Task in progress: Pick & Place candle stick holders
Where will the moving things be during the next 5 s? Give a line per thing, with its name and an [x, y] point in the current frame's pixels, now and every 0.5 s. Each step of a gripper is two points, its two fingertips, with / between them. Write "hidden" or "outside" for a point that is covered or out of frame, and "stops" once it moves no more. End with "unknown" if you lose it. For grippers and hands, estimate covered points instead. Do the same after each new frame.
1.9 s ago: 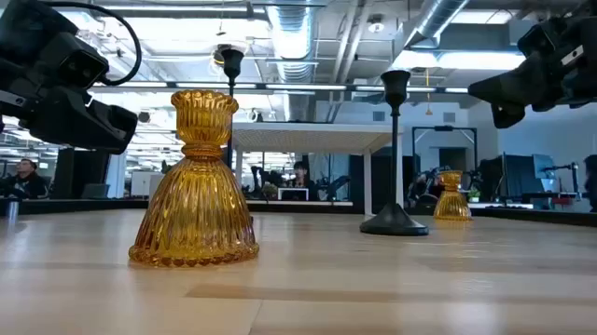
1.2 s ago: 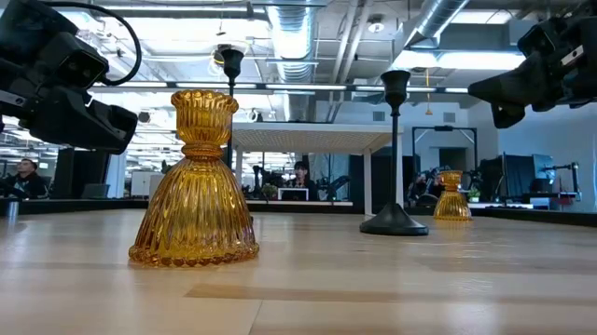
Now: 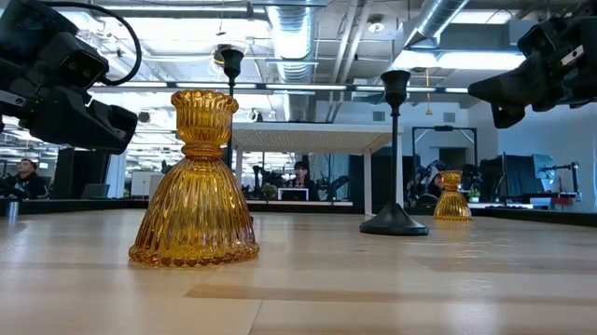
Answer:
robot's left gripper: [120, 144]/[118, 144] [120, 144]/[118, 144] [120, 144]/[118, 144] [122, 140]/[120, 140] [122, 139]/[121, 139] [124, 134]/[123, 134] [129, 124]/[128, 123] [134, 111]/[133, 111] [139, 99]/[138, 99] [161, 117]/[161, 117] [162, 121]/[162, 121]

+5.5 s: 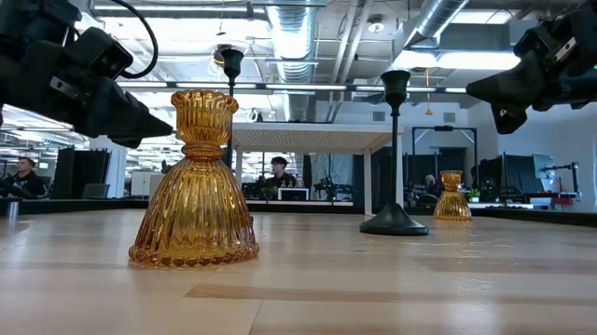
black metal candlestick holder: [229, 140] [229, 140] [229, 140] [229, 140] [229, 140] [229, 140] [229, 140] [228, 137] [221, 108] [234, 44] [246, 25]
robot's left gripper: [170, 126]/[170, 126] [199, 133]/[199, 133] [204, 139]/[204, 139] [210, 141]/[210, 138] [223, 130]/[226, 122] [241, 142]/[247, 137] [245, 143]/[248, 140] [245, 141]/[245, 140] [236, 108]/[237, 107] [250, 48]/[250, 48] [256, 29]/[257, 28]

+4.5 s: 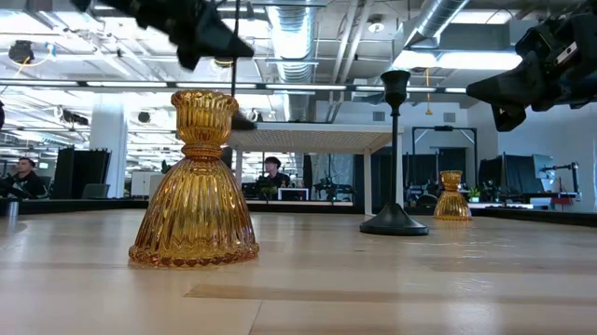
black metal candlestick holder: [234, 44] [246, 25] [258, 51] [266, 83] stops
robot's left gripper: [250, 48]/[250, 48] [256, 29]/[257, 28] [268, 64]/[269, 63] [273, 89]/[273, 88] [273, 92]/[274, 91] [271, 97]/[273, 96] [271, 97]/[274, 94] [268, 95]/[276, 89] [263, 59]/[269, 50] [232, 47]/[238, 40] [227, 58]/[228, 53]

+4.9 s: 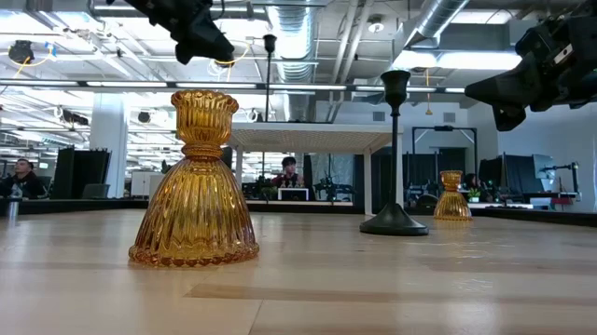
robot's left gripper: [227, 57]/[229, 50] [237, 50]/[237, 49] [242, 51]/[242, 51] [231, 44]/[231, 43] [232, 42]/[231, 42] [236, 32]/[236, 31] stops
robot's right gripper: [465, 92]/[465, 92] [465, 93]/[465, 93] [464, 93]/[464, 93] [464, 93]/[464, 93] [465, 94]/[465, 94] [472, 58]/[472, 58] [490, 24]/[490, 24] outside outside outside outside

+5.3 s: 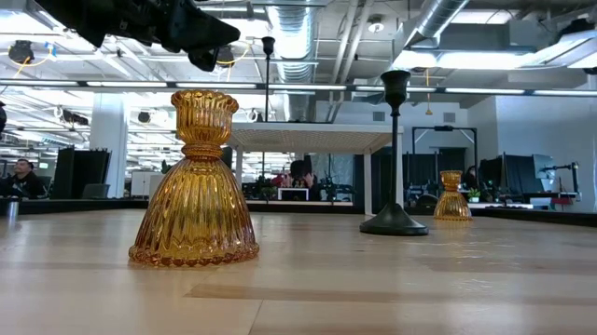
black metal candlestick holder: hidden hidden hidden hidden hidden hidden hidden hidden hidden [504, 42] [398, 39]
robot's left gripper: [236, 32]/[236, 31] [236, 32]/[236, 31] [236, 32]/[236, 31] [239, 39]/[238, 39] [239, 42]/[238, 42] [239, 42]/[239, 42] [239, 42]/[239, 42] [239, 42]/[239, 42] [238, 47]/[237, 47] [246, 16]/[246, 16] [280, 34]/[280, 34]

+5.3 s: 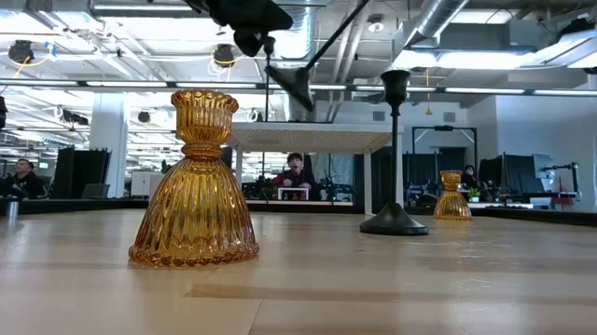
black metal candlestick holder: [334, 37] [309, 43] [296, 43] [305, 48] [309, 51] [311, 51] [312, 52] stops
robot's left gripper: [286, 20]/[286, 20] [289, 27]/[289, 26] [295, 41]/[295, 40] [305, 35]/[305, 35] [318, 49]/[314, 40] [327, 67]/[323, 58] [325, 63]/[324, 60] [324, 63]/[324, 62] [324, 63]/[324, 63] [324, 64]/[324, 63] [329, 59]/[329, 58]
robot's right gripper: outside [361, 1]/[361, 2] outside [355, 3]/[355, 3] [364, 10]/[364, 10] outside [364, 4]/[364, 4] [364, 4]/[364, 5] [365, 3]/[363, 6] outside outside

